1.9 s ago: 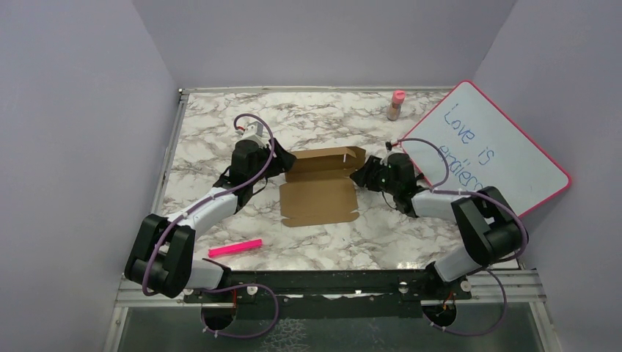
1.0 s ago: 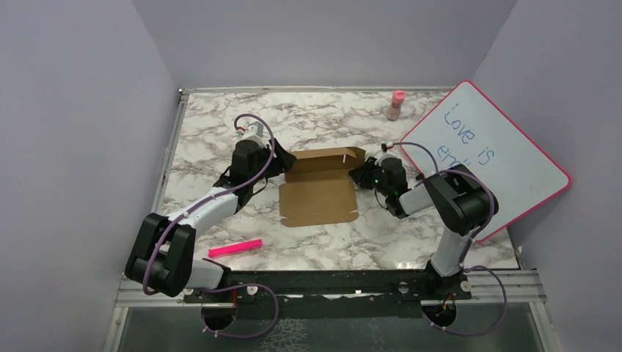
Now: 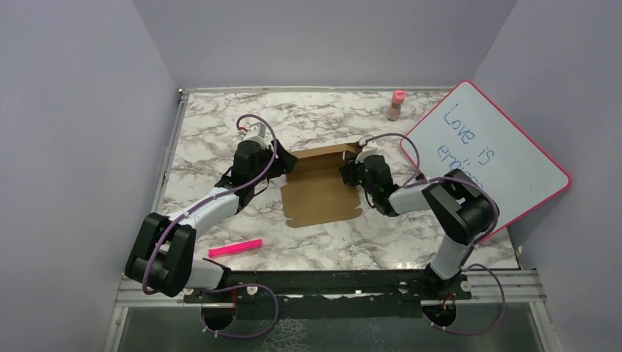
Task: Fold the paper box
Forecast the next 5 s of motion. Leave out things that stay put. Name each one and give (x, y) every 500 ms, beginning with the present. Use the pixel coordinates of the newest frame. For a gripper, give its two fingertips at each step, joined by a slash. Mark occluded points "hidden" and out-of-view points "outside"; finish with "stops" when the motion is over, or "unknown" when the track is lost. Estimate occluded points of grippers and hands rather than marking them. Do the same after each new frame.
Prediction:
brown cardboard box: (322, 185) (322, 185) (322, 185) (322, 185) (320, 184) (314, 180) (309, 176) (303, 175) stops
robot's left gripper: (283, 161)/(296, 158) (274, 152)/(290, 149) (289, 156)/(307, 157) (291, 158)/(313, 161) (266, 147)/(289, 144) (275, 152)/(297, 149) (287, 161)/(308, 163) (311, 175)/(332, 184) (320, 176)/(340, 188) (317, 173)/(334, 181) (312, 172)/(326, 175)
robot's right gripper: (340, 167)/(347, 166) (350, 159)/(362, 157) (358, 158)/(370, 153) (359, 152)/(368, 147) (357, 153)/(358, 152) (354, 156)/(355, 155) (352, 161)/(352, 161) (347, 164)/(348, 163) (345, 165)/(346, 164) stops

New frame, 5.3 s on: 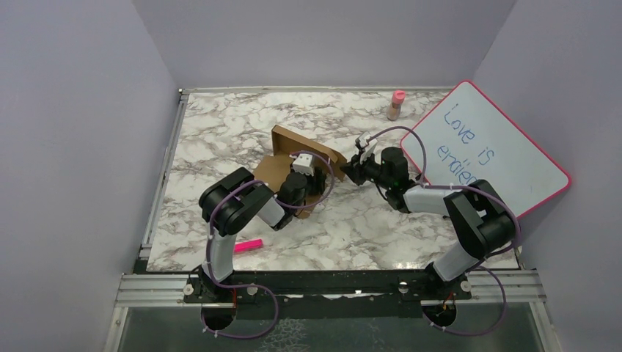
robot's left gripper: (312, 172)/(325, 174) (313, 172)/(325, 175) (312, 173)/(324, 175) (311, 173)/(322, 175) (307, 175)/(323, 182) (296, 188)/(310, 192) (305, 194)/(318, 197) (304, 180)/(322, 187) (311, 173)/(332, 181) (311, 171)/(326, 176) (310, 171)/(325, 176)
robot's right gripper: (340, 167)/(342, 166) (341, 167)/(346, 162) (350, 152)/(356, 147) (358, 142)/(364, 138) (347, 159)/(353, 154) (344, 172)/(350, 168) (344, 173)/(350, 169) (344, 157)/(352, 154) (343, 159)/(350, 155) (340, 164)/(347, 160) (338, 162)/(344, 158)

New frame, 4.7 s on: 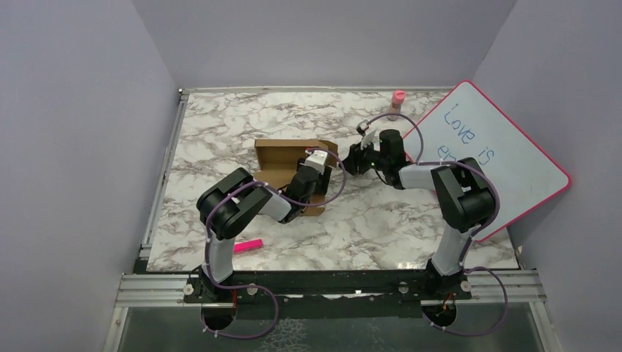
brown cardboard box: (294, 176) (291, 175) (291, 175) (291, 175) (290, 175) (289, 171) (286, 161) (292, 145) (286, 160) (282, 167) (279, 171)
robot's left gripper: (312, 170)/(326, 175) (311, 171)/(326, 176) (310, 170)/(326, 176) (310, 171)/(327, 177) (311, 169)/(328, 175) (309, 169)/(327, 175) (307, 167)/(322, 171) (302, 166)/(314, 168) (306, 165)/(320, 168) (304, 170)/(318, 173) (296, 166)/(311, 169)
robot's right gripper: (340, 164)/(346, 160) (336, 160)/(342, 155) (343, 163)/(349, 157) (334, 160)/(338, 155) (335, 158)/(335, 157) (335, 158)/(335, 158) (335, 159)/(335, 159) (335, 160)/(335, 160) (333, 164)/(333, 164) stops

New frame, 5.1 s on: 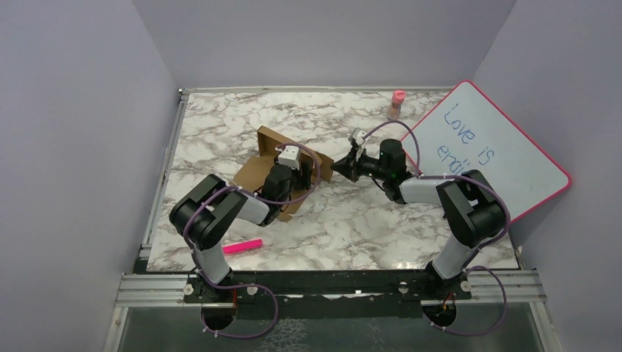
brown cardboard box: (278, 172) (279, 168) (281, 167) (282, 165) (280, 161) (279, 162) (279, 162) (277, 163) (276, 161) (280, 157) (285, 156)
robot's left gripper: (295, 167)/(310, 170) (301, 176)/(320, 185) (302, 176)/(318, 184) (299, 173)/(313, 179) (297, 172)/(308, 175) (298, 173)/(309, 175) (299, 173)/(309, 175) (300, 172)/(310, 174) (302, 173)/(311, 174) (305, 174)/(313, 176) (308, 175)/(316, 177)
robot's right gripper: (331, 166)/(332, 165) (331, 166)/(331, 166) (331, 166)/(331, 166) (331, 166)/(331, 166) (331, 167)/(331, 166) (335, 158)/(337, 156) (327, 153)/(329, 150) (316, 166)/(318, 162) (316, 172)/(319, 166) (314, 169)/(317, 163) (318, 184)/(321, 177)

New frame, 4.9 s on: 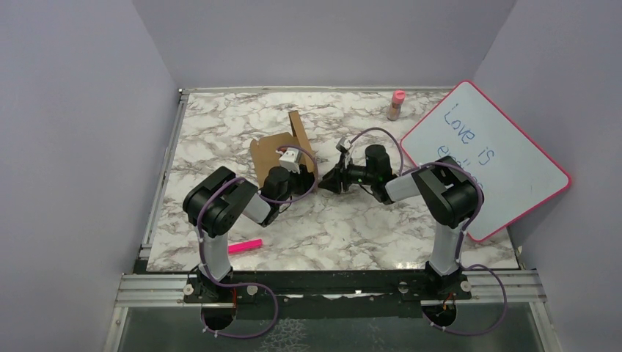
robot's left gripper: (308, 175)/(315, 176) (308, 176)/(316, 177) (301, 180)/(311, 181) (290, 175)/(300, 176) (295, 178)/(302, 178) (299, 183)/(306, 183) (294, 179)/(306, 181) (296, 175)/(310, 179) (303, 168)/(313, 172) (301, 163)/(313, 168) (307, 170)/(314, 173)
robot's right gripper: (318, 184)/(322, 178) (317, 180)/(320, 173) (316, 178)/(320, 171) (315, 186)/(320, 177) (311, 179)/(317, 170) (319, 176)/(327, 168) stops

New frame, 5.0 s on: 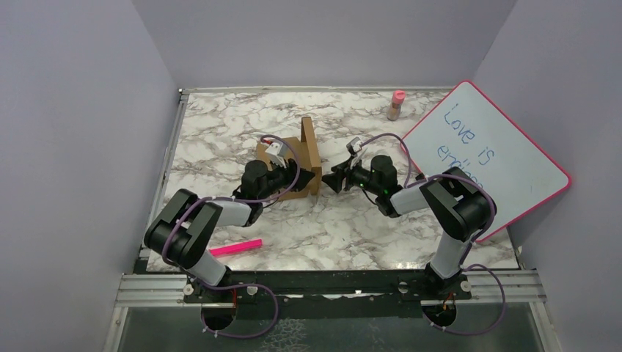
brown cardboard box: (292, 163) (291, 161) (291, 160) (291, 162) (293, 174) (294, 183) (298, 179) (308, 180) stops
robot's left gripper: (307, 170)/(314, 173) (301, 166)/(314, 171) (289, 180)/(302, 181) (293, 181)/(305, 179) (310, 195)/(321, 193) (297, 185)/(310, 186) (300, 181)/(312, 181) (311, 182)/(322, 183) (313, 182)/(324, 182) (314, 185)/(327, 185) (318, 173)/(333, 177)
robot's right gripper: (321, 177)/(330, 169) (325, 186)/(334, 177) (323, 192)/(331, 184) (323, 190)/(333, 184) (333, 170)/(341, 166) (333, 165)/(338, 162) (335, 164)/(337, 164) (335, 160)/(337, 159) (337, 163)/(339, 162) stops

